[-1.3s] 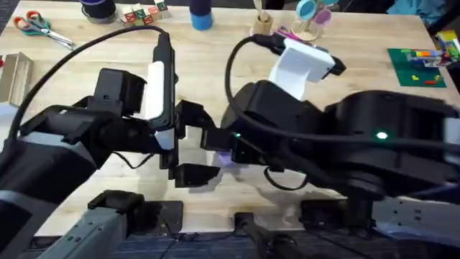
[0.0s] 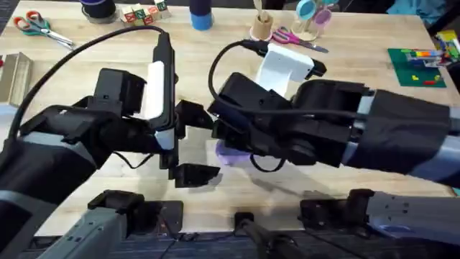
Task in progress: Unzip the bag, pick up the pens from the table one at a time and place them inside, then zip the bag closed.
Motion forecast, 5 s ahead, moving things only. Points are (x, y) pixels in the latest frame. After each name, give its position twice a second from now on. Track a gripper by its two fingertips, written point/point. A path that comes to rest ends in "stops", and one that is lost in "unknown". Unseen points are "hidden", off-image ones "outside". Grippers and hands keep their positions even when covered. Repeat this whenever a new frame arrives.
robot's left gripper: (216, 129)/(219, 166) (216, 129)/(219, 166) (216, 129)/(219, 166) (216, 129)/(219, 166) (216, 128)/(220, 165) (218, 120)/(221, 158) (226, 114)/(228, 151) (230, 131)/(230, 134) (231, 132)/(231, 132) stops
robot's right gripper: (228, 134)/(245, 138) (231, 135)/(240, 137) (233, 136)/(238, 137) (237, 135)/(237, 135) (237, 134)/(237, 134) (238, 128)/(238, 128) (237, 127)/(238, 127) (237, 126)/(237, 126) (240, 124)/(240, 124) (262, 122)/(262, 122) (282, 117)/(282, 117)

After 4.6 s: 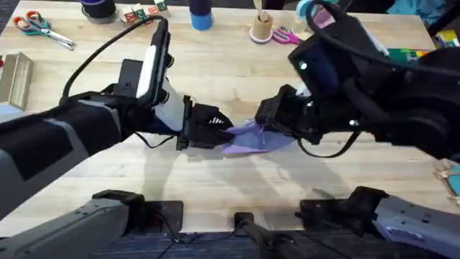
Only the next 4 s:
robot's left gripper: (233, 132)/(233, 132) (233, 131)/(233, 132) (230, 132)/(230, 133) (229, 133)/(229, 133) (229, 133)/(229, 133) (229, 132)/(229, 133) (225, 116)/(228, 149) (207, 98)/(222, 125) (178, 109)/(209, 121)
robot's right gripper: (266, 122)/(266, 122) (288, 115)/(288, 115) (338, 103)/(338, 103) (347, 120)/(347, 120) (322, 95)/(352, 112) (311, 96)/(342, 106) (308, 99)/(340, 105) (313, 108)/(348, 106) (318, 118)/(355, 110)

